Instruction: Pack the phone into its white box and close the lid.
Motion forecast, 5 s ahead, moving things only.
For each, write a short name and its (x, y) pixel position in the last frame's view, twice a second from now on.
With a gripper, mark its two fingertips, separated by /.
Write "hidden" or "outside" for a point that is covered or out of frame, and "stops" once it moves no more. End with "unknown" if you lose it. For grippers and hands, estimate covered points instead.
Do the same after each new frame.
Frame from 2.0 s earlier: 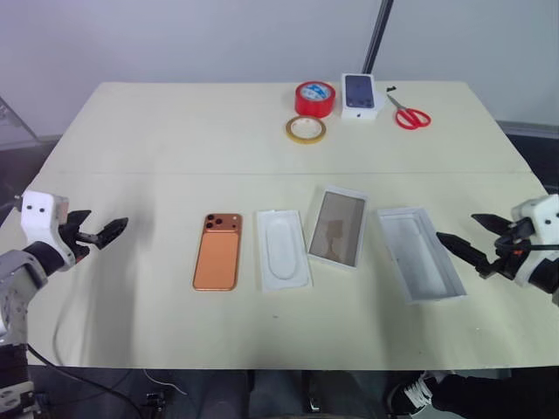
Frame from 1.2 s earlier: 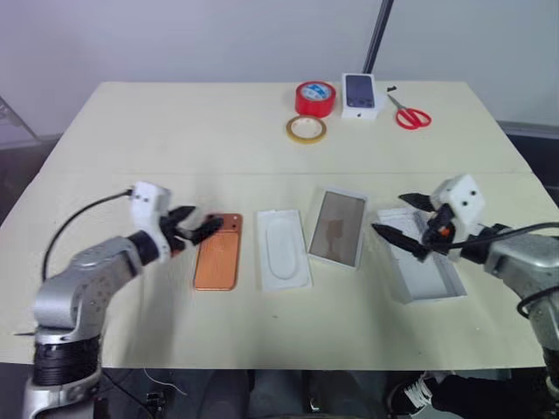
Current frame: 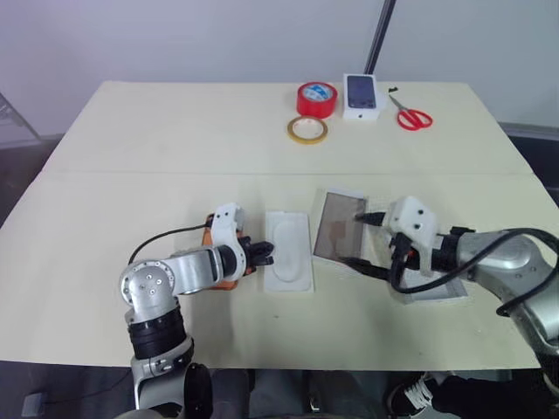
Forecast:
white insert tray: (288, 251) (264, 226) (243, 208) (258, 213) (284, 229) (310, 244) (314, 244) (315, 242) (320, 240) (319, 244) (319, 248)
white box base with brown interior: (341, 228) (341, 228) (332, 237) (323, 247) (318, 246) (314, 246) (318, 245) (318, 244) (320, 242) (319, 245) (319, 249)
left gripper: (274, 247)/(273, 260) (249, 222)/(248, 233) (228, 204)/(226, 215) (245, 205)/(242, 213) (273, 213)/(269, 220) (301, 221)/(296, 227) (247, 239)/(227, 221) (244, 266)/(229, 243) (246, 264)/(231, 241) (242, 259)/(226, 238) (238, 255)/(221, 235)
right gripper: (338, 258)/(354, 217) (332, 272)/(338, 244) (328, 280)/(332, 274) (332, 276)/(338, 264) (340, 255)/(348, 237) (348, 235)/(358, 209) (314, 220)/(316, 216) (310, 228)/(312, 224) (311, 229)/(312, 226) (305, 236)/(306, 233) (299, 244)/(300, 240)

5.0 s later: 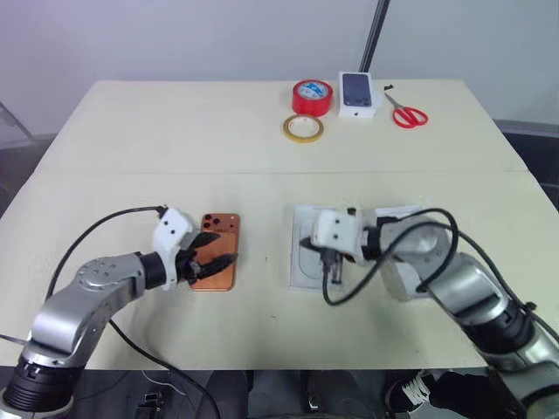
orange phone: (218, 251) (221, 251) (225, 251) (228, 250) (224, 248) (226, 242) (220, 235) (307, 233) (321, 247) (321, 249) (329, 251)
left gripper: (238, 255)/(221, 235) (231, 248)/(211, 236) (235, 251)/(212, 247) (239, 250)/(215, 253) (245, 251)/(222, 252) (228, 244)/(220, 249) (220, 235)/(213, 242) (308, 231)/(301, 238) (335, 237)/(320, 241) (283, 245)/(278, 248) (299, 250)/(297, 252)
right gripper: (299, 244)/(300, 240) (277, 237)/(277, 233) (258, 247)/(259, 242) (248, 252)/(248, 247) (245, 253)/(245, 249) (245, 253)/(245, 249) (261, 223)/(262, 219) (346, 229)/(347, 226) (361, 223)/(362, 221) (357, 235)/(358, 232) (358, 251)/(359, 247)

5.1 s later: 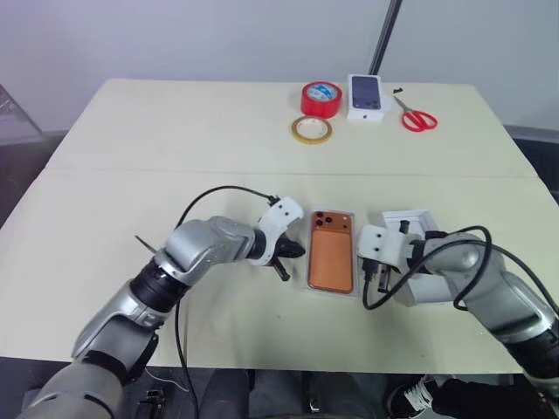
orange phone: (331, 251) (359, 265) (355, 264) (355, 264) (353, 264) (350, 263) (352, 263) (355, 263) (357, 264) hidden hidden
white insert tray: (331, 251) (359, 265) (355, 264) (355, 264) (353, 264) (350, 263) (352, 263) (355, 263) (357, 264) hidden hidden
white box base with brown interior: (331, 252) (359, 266) (355, 264) (355, 264) (353, 264) (350, 263) (352, 263) (355, 264) (357, 264) hidden hidden
white box lid with orange phone picture: (425, 256) (430, 257) (426, 254) (427, 251) (387, 252) (336, 253) (318, 256) (346, 270) (349, 269) (356, 266) (363, 264)
left gripper: (306, 251)/(304, 253) (331, 266)/(329, 269) (295, 246)/(293, 250) (296, 273)/(294, 276) (294, 261)/(292, 264) (290, 246)/(289, 249) (307, 241)/(306, 244) (328, 248)/(326, 250) (296, 266)/(294, 269) (312, 262)/(310, 265) (328, 258)/(327, 261)
right gripper: (358, 254)/(359, 251) (387, 267)/(388, 264) (399, 267)/(412, 247) (397, 265)/(395, 254) (365, 254)/(366, 250) (323, 239)/(329, 244) (328, 227)/(332, 231) (387, 228)/(386, 224) (383, 249)/(384, 246) (384, 252)/(385, 248) (385, 254)/(386, 251)

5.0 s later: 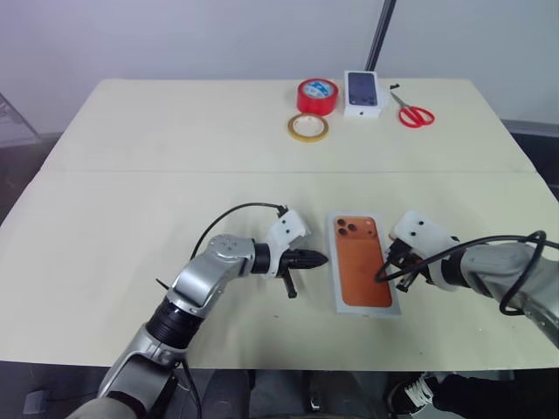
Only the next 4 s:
white box lid with orange phone picture: (363, 264) (361, 264) (359, 264) (359, 264) (359, 264) (354, 262) (353, 261) stops
left gripper: (328, 258)/(327, 261) (327, 259)/(325, 261) (319, 252)/(317, 255) (316, 244)/(314, 246) (325, 245)/(324, 247) (322, 251)/(321, 253) (332, 234)/(330, 237) (305, 213)/(303, 217) (219, 203)/(218, 206)
right gripper: (385, 254)/(386, 251) (384, 250)/(385, 247) (386, 248)/(387, 244) (394, 266)/(395, 263) (396, 305)/(397, 302) (389, 312)/(389, 309) (385, 294)/(386, 292) (380, 269)/(381, 266) (379, 230)/(380, 227)

